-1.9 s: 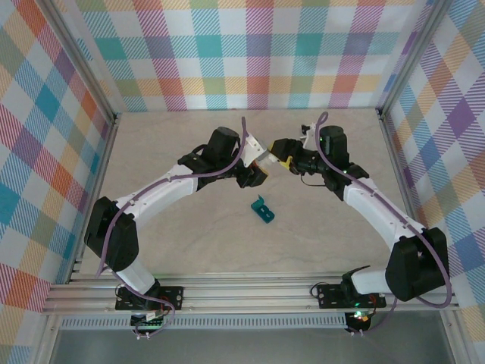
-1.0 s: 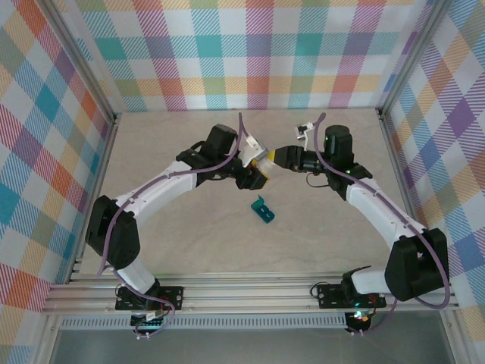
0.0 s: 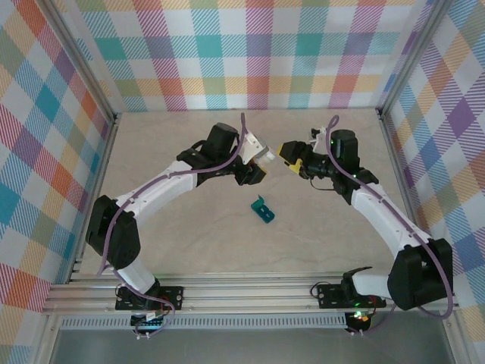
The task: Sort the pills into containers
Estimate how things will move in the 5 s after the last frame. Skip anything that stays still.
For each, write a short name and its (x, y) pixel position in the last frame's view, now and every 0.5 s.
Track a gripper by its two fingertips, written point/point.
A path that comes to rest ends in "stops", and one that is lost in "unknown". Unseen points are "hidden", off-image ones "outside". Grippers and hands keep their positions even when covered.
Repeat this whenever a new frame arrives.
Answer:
white bottle cap: (271, 154) (272, 157) (274, 159) (274, 159) (274, 159) (271, 154) (272, 156) (274, 161) (277, 161) stops
robot's left gripper: (259, 165)/(265, 174) (260, 170)/(266, 179) (261, 170)/(267, 179) (262, 170)/(267, 178) (262, 171)/(267, 180) (266, 171)/(270, 178) (259, 165)/(264, 173) (262, 174)/(267, 183) (265, 172)/(270, 181) stops
robot's right gripper: (277, 151)/(285, 161) (272, 147)/(280, 156) (271, 150)/(277, 159) (269, 152)/(275, 160) (268, 156)/(272, 160) (270, 156)/(274, 156) (275, 156)/(283, 161) stops

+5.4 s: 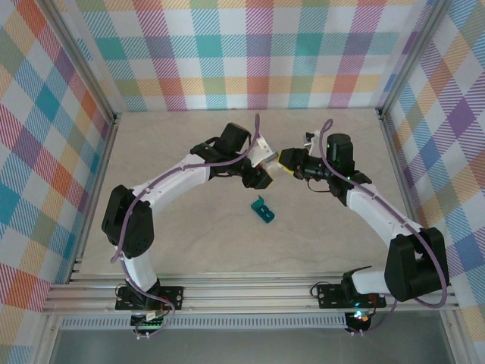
robot's right gripper: (274, 158)/(278, 162) (277, 159)/(281, 160) (280, 157)/(288, 161) (279, 156)/(285, 163) (279, 154)/(284, 161) (278, 154)/(283, 161) (275, 156)/(280, 162) (276, 158)/(279, 161) (280, 157)/(283, 158) (281, 158)/(284, 159) (285, 165)/(292, 168)

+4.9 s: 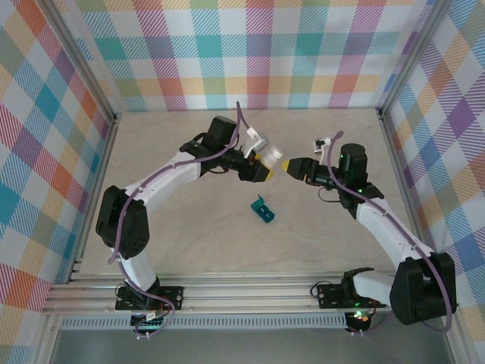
white pill bottle with orange label: (266, 160) (265, 165) (269, 169) stops
white bottle cap: (276, 152) (277, 158) (281, 164) (282, 165) (282, 166) (282, 165) (282, 162) (280, 159) (279, 160) stops
robot's left gripper: (269, 168)/(273, 174) (266, 172)/(270, 179) (269, 176)/(273, 184) (269, 177)/(273, 185) (269, 177)/(273, 185) (270, 176)/(274, 184) (270, 176)/(274, 184) (274, 174)/(277, 181) (264, 171)/(269, 179) (267, 173)/(272, 181) (268, 172)/(273, 181)
robot's right gripper: (283, 165)/(290, 167) (288, 159)/(296, 167) (281, 155)/(287, 163) (279, 157)/(286, 165) (279, 160)/(286, 168) (277, 159)/(282, 166) (277, 160)/(281, 163) (280, 157)/(285, 158) (284, 155)/(291, 163) (283, 153)/(289, 163) (278, 154)/(284, 163)

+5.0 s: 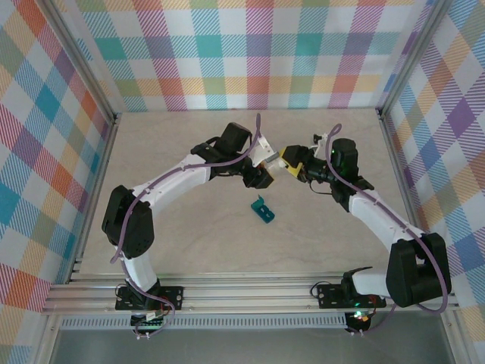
white pill bottle with orange label: (270, 168) (269, 167) (268, 166) (268, 165) (271, 169) (273, 170) (273, 170) (272, 172) (271, 175) (264, 169) (259, 163)
white bottle cap: (283, 162) (281, 161) (280, 160) (279, 158) (284, 163) (285, 164) (286, 165) (289, 164) (294, 162) (306, 188) (313, 209)
robot's left gripper: (268, 172)/(273, 181) (269, 173)/(274, 182) (273, 176)/(276, 183) (267, 171)/(272, 179) (269, 173)/(274, 182) (271, 175)/(275, 184) (271, 174)/(276, 183) (274, 177)/(277, 184) (272, 180)/(275, 187) (266, 174)/(270, 182) (259, 164)/(265, 172)
robot's right gripper: (278, 154)/(284, 163) (277, 157)/(281, 162) (281, 159)/(284, 160) (285, 156)/(292, 162) (284, 155)/(290, 164) (280, 157)/(285, 164) (279, 159)/(282, 164) (284, 158)/(287, 159) (291, 159)/(295, 160) (303, 177)/(310, 180) (309, 206)/(318, 210)

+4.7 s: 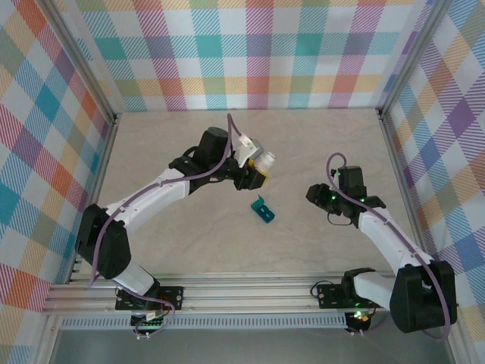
white pill bottle with orange label: (261, 166) (258, 161) (256, 158) (253, 155) (246, 159) (238, 165) (237, 168) (237, 170) (233, 179) (233, 187) (233, 197)
white bottle cap: (311, 199) (314, 215) stops
robot's left gripper: (262, 170)/(267, 177) (258, 163)/(265, 170) (258, 161)/(265, 168) (253, 157)/(260, 164) (246, 159)/(253, 167) (239, 168)/(247, 174) (238, 170)/(246, 177) (238, 172)/(246, 179) (234, 180)/(242, 187) (235, 189)/(242, 195) (236, 200)/(243, 206)
robot's right gripper: (308, 194)/(316, 198) (311, 210)/(320, 213) (309, 212)/(324, 217) (295, 197)/(311, 203) (269, 183)/(281, 189) (257, 188)/(267, 194) (246, 188)/(256, 195) (243, 189)/(251, 196) (245, 179)/(254, 187) (270, 176)/(282, 180) (268, 198)/(283, 199)

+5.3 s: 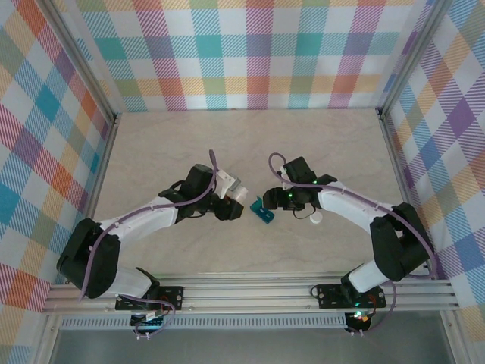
white pill bottle with orange label: (233, 200) (237, 208) (239, 210) (240, 211) (242, 210) stops
robot's left gripper: (237, 205)/(244, 210) (240, 214)/(247, 218) (239, 219)/(247, 224) (239, 220)/(247, 224) (240, 220)/(248, 225) (241, 219)/(249, 224) (241, 220)/(248, 224) (239, 217)/(246, 222) stops
robot's right gripper: (266, 204)/(281, 204) (267, 206)/(283, 206) (269, 212)/(285, 210) stops

